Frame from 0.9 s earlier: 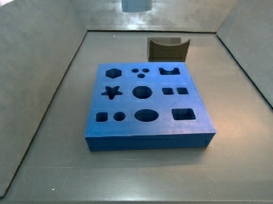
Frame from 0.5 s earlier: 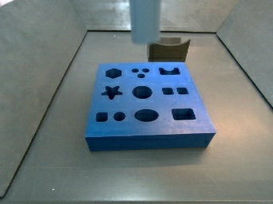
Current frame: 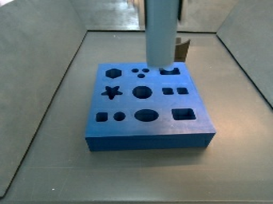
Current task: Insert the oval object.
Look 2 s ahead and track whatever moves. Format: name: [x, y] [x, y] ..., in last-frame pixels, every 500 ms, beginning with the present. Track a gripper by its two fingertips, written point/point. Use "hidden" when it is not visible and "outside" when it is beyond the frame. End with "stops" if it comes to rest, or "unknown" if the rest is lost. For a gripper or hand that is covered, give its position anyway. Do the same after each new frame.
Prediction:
light blue oval peg: [162, 32] [152, 80] [146, 87] [148, 97] [148, 109]
robot gripper: [144, 24]/[179, 21] [136, 80]/[169, 76] [131, 86]/[161, 84] [134, 95]/[163, 94] [135, 108]/[163, 107]

